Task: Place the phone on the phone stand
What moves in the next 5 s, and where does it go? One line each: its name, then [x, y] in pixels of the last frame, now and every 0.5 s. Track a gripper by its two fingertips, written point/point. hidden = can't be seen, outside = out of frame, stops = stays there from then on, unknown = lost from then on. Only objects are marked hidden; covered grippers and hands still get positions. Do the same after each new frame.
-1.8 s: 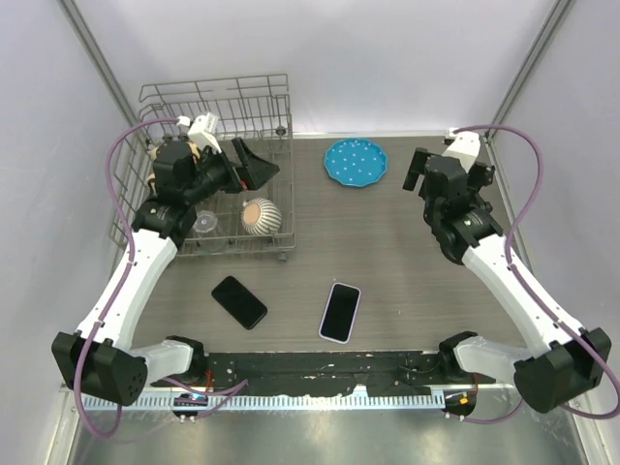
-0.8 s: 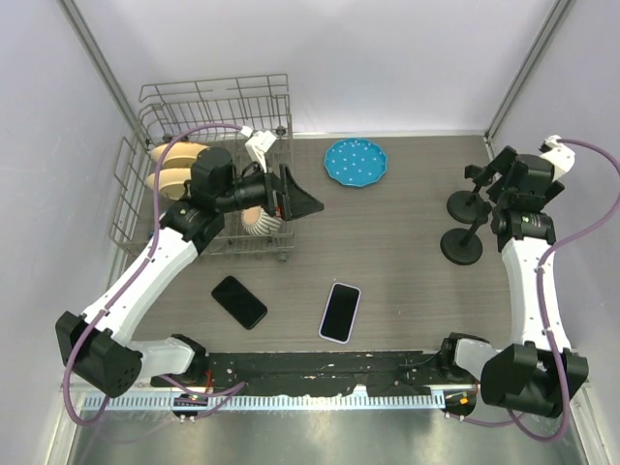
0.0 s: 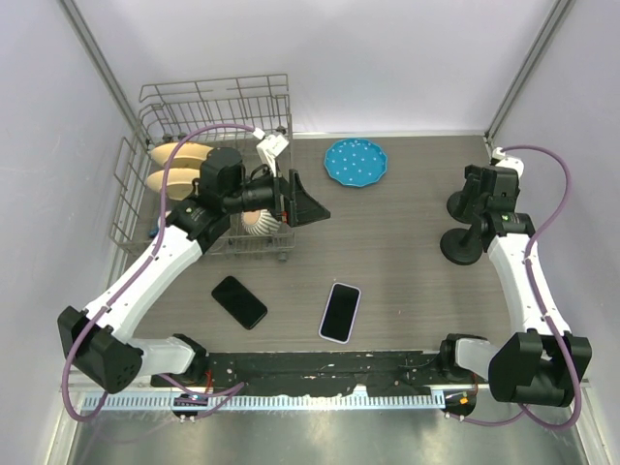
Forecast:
black phone stand: [467, 235] [438, 229] [389, 230] [363, 233] [360, 235] [359, 235] [359, 235] [360, 235] [362, 235] [355, 239] [352, 240]
robot's left gripper: [313, 203]/[330, 213] [316, 207]/[333, 219] [310, 206]/[331, 218] [299, 200]/[324, 211] [299, 199]/[323, 210] [302, 201]/[326, 212] [325, 210]/[344, 213] [316, 217]/[337, 222] [318, 221]/[337, 227] stops
robot's right gripper: [464, 208]/[488, 216] [461, 208]/[473, 210] [375, 214]/[385, 208] [360, 220]/[367, 211] [364, 224]/[380, 213] [364, 227]/[393, 228] [367, 226]/[382, 239] [368, 212]/[374, 218] [374, 212]/[376, 216] [365, 216]/[366, 220] [376, 216]/[392, 224]

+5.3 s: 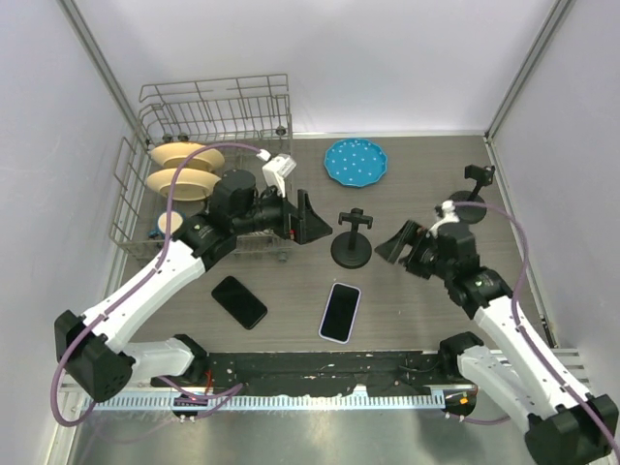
phone in lavender case: [340, 313] [340, 313] [340, 313] [340, 313] [340, 313] [341, 314] [346, 300] [358, 264] [364, 228] [354, 224] [350, 222]
robot's left gripper: [310, 219]/[332, 228] [298, 210]/[322, 221] [296, 211]/[321, 221] [297, 211]/[322, 222] [298, 212]/[322, 223] [298, 212]/[323, 222] [299, 212]/[324, 223] [308, 220]/[332, 230] [330, 239]/[348, 250] [339, 246]/[343, 248] [337, 245]/[339, 246]
robot's right gripper: [377, 250]/[399, 260] [345, 305]/[377, 311] [325, 295]/[356, 307] [329, 300]/[362, 310] [329, 305]/[360, 315] [332, 306]/[359, 316] [334, 302]/[360, 312] [348, 253]/[373, 260] [352, 220]/[378, 227] [340, 218]/[365, 224] [344, 220]/[376, 214]

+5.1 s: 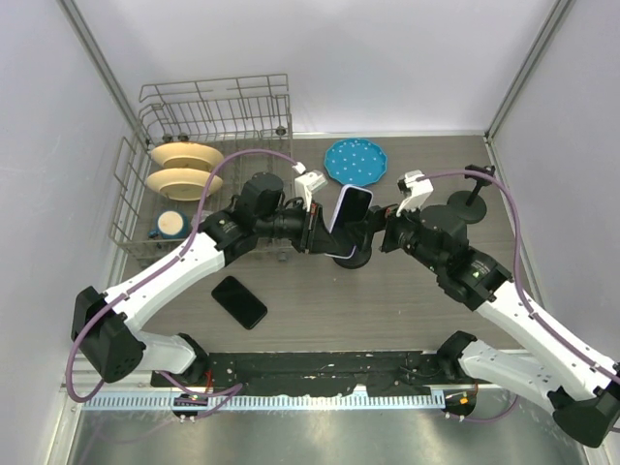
phone in lavender case: [349, 222] [356, 230] [362, 233] [364, 234] [360, 249] [350, 263] [337, 265] [334, 264] [334, 265] [332, 264] [315, 249]
robot's left gripper: [337, 246]/[339, 247] [344, 254]/[345, 255] [347, 256]/[348, 257] [345, 249]/[350, 257] [338, 209]/[352, 225] [352, 245]/[354, 250] [341, 247]/[342, 250] [339, 245]/[340, 247] [344, 244]/[345, 247] [345, 250]/[345, 252] [317, 226]/[320, 228]
robot's right gripper: [347, 229]/[377, 218] [353, 238]/[363, 226] [355, 232]/[356, 223] [358, 230]/[358, 228] [358, 246]/[358, 243] [342, 263]/[342, 260] [333, 274]/[336, 260] [324, 277]/[324, 274] [328, 277]/[328, 274] [328, 278]/[328, 275] [346, 258]/[365, 250]

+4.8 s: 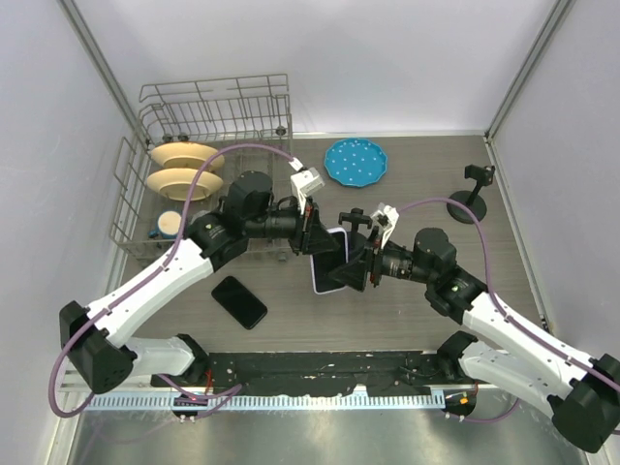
phone in lavender case: [329, 261] [296, 234] [297, 236] [303, 241] [321, 243] [342, 228] [332, 217] [343, 226] [343, 228] [330, 223] [325, 229]
black phone stand: [352, 240] [352, 240] [352, 240] [351, 240] [342, 248] [337, 256] stops
robot's left gripper: [336, 241]/[338, 244] [296, 216]/[299, 219] [299, 219]/[302, 222] [306, 224]/[309, 227] [320, 236]/[322, 240] [346, 207]/[347, 210] [329, 200]/[331, 204] [340, 208]/[342, 211] [353, 213]/[354, 217] [328, 207]/[330, 212] [326, 214]/[328, 219]
robot's right gripper: [330, 273]/[337, 261] [369, 237]/[383, 237] [365, 230]/[380, 228] [364, 226]/[370, 225] [364, 228]/[366, 228] [358, 235]/[360, 234] [353, 240]/[367, 234] [369, 239]/[388, 233] [366, 238]/[380, 232] [355, 235]/[367, 226] [356, 232]/[364, 226]

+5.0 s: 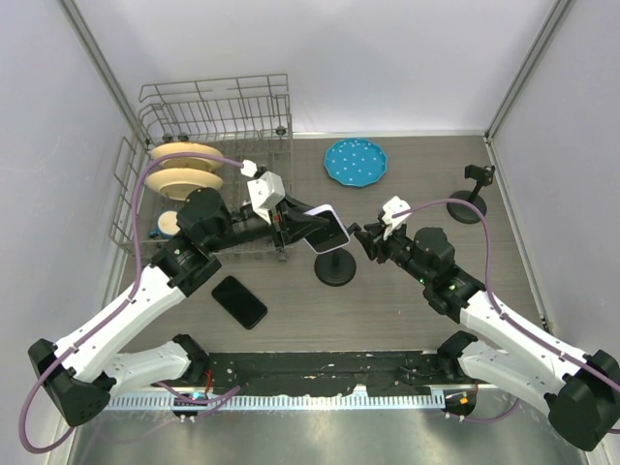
phone in lavender case: [325, 229] [325, 230] [326, 231] [346, 237] [360, 237] [365, 240] [365, 243] [364, 245] [358, 249] [347, 260] [349, 254]
robot's left gripper: [326, 214]/[328, 219] [326, 215]/[328, 220] [329, 216]/[330, 221] [352, 224]/[353, 229] [372, 224]/[371, 229] [377, 229]/[376, 234] [376, 233]/[375, 237] [376, 236]/[374, 240] [372, 236]/[371, 240] [354, 252]/[354, 258] [358, 240]/[360, 246]
robot's right gripper: [356, 232]/[364, 226] [355, 232]/[361, 227] [356, 229]/[359, 227] [357, 226]/[360, 224] [354, 225]/[356, 224] [353, 225]/[354, 224] [354, 225]/[356, 223] [354, 228]/[356, 226] [358, 227]/[360, 225] [349, 236]/[352, 235] [360, 234]/[363, 233]

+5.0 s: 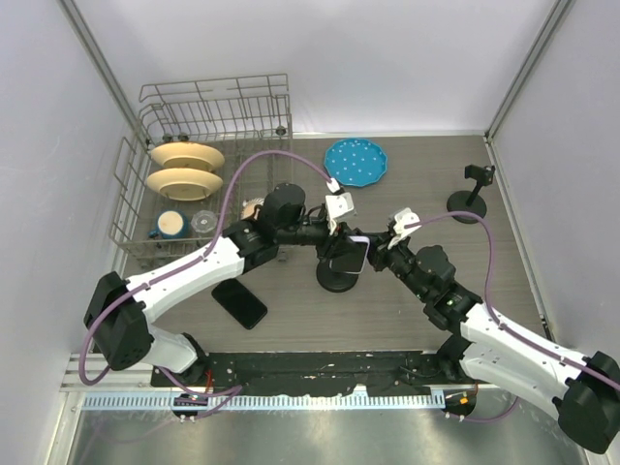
phone in lavender case: [349, 254] [351, 250] [362, 244] [365, 241] [364, 244] [349, 228] [338, 232] [338, 254] [337, 261] [335, 264] [348, 252]
black phone stand: [338, 265] [340, 264] [352, 258] [356, 257] [356, 260] [341, 246] [333, 251] [338, 276] [339, 286] [334, 297] [344, 286]
robot's left gripper: [358, 240]/[360, 246] [358, 230]/[361, 236] [369, 217]/[374, 222] [369, 223]/[374, 228] [365, 223]/[370, 228] [346, 201]/[350, 203] [347, 217]/[350, 221] [347, 243]/[348, 247] [348, 249]/[348, 253] [349, 250]/[349, 253] [344, 217]/[352, 247]
robot's right gripper: [360, 234]/[363, 233] [366, 233]/[368, 231] [381, 229]/[384, 229] [381, 236]/[383, 236] [377, 238]/[390, 238] [351, 271]/[368, 263] [366, 258]/[387, 252] [338, 274]/[348, 257] [340, 274]/[344, 265] [338, 278]/[339, 277] [349, 267]/[350, 265]

